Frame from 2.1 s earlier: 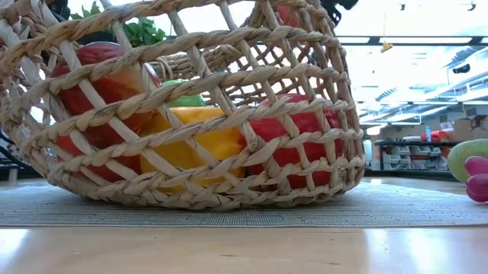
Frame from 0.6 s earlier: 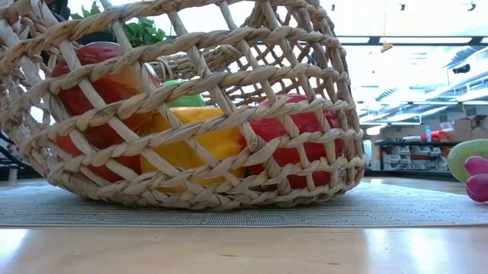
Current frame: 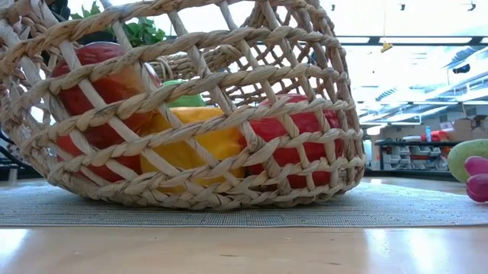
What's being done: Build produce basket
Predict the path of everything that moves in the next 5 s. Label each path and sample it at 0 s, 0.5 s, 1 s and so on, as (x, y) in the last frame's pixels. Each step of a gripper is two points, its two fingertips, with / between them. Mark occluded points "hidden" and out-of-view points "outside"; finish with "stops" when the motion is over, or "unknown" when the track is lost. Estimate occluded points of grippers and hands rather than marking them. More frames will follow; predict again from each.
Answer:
red apple: hidden hidden hidden hidden hidden hidden hidden (135, 60) (140, 82) hidden hidden
right gripper: outside outside outside outside outside outside outside (146, 29)/(152, 64) (152, 19)/(162, 40) (159, 6)/(177, 12) outside

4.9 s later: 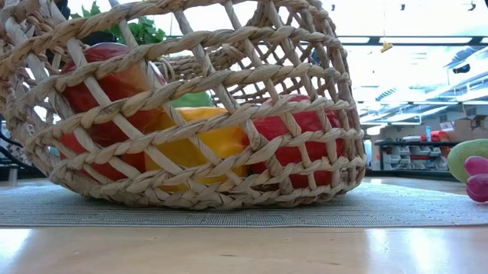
green mango: (474, 161) (474, 161) (474, 161) (474, 161) (474, 161) (474, 161) (474, 161) (474, 161) (464, 152) (390, 79) (330, 2)
right gripper: outside outside outside outside (422, 125)/(434, 123) (441, 141)/(446, 138) (461, 156)/(459, 153) (480, 172)/(471, 167) (470, 161)/(461, 157) (387, 78)/(381, 72) outside

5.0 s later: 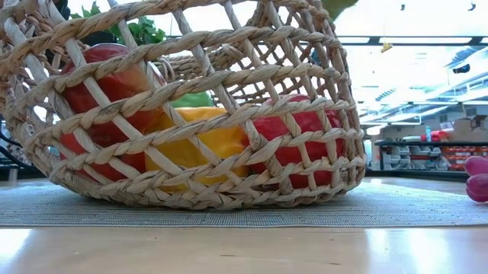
green mango: (330, 2) hidden hidden (102, 73) (58, 93) stops

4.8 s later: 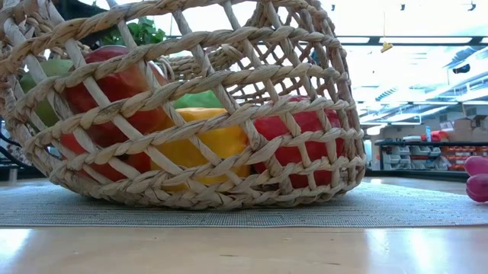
green mango: (58, 93) (58, 93) (58, 93) (58, 93) (58, 93) (42, 92) (28, 90) stops
right gripper: outside outside outside (231, 133)/(254, 133) (221, 151)/(244, 151) (213, 158)/(236, 158) (210, 160)/(233, 160) (211, 158)/(233, 158) (212, 154)/(233, 154) (213, 151)/(233, 151) (221, 87)/(237, 85)

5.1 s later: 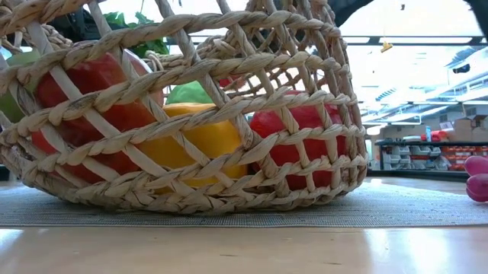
red bell pepper: (228, 74) (227, 2) hidden hidden (225, 13) (237, 24) (240, 14) (238, 2) hidden (185, 0) (161, 20)
right gripper: (223, 75)/(238, 72) (224, 2)/(239, 0) outside outside (226, 12)/(242, 10) (236, 22)/(251, 18) (241, 14)/(254, 10) outside outside outside (142, 9)/(157, 23)

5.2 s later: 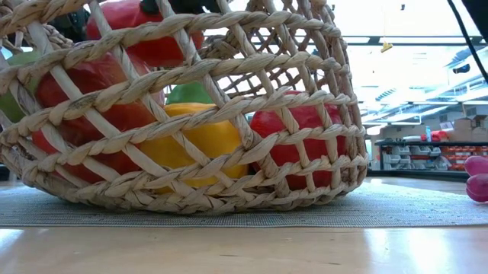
red bell pepper: (145, 33) (154, 84) (159, 99) stops
purple grapes: (479, 180) (479, 180) (479, 180) (479, 180) (479, 180) (478, 178) (477, 177) (479, 176) (481, 173) (474, 145) (450, 82)
right gripper: (142, 9)/(157, 23) outside outside (412, 78)/(421, 72) (461, 161)/(485, 157) (467, 185)/(486, 182) (468, 195)/(486, 192) (472, 191)/(486, 187) (481, 181)/(486, 176) (478, 151)/(478, 144) (457, 102)/(441, 85)

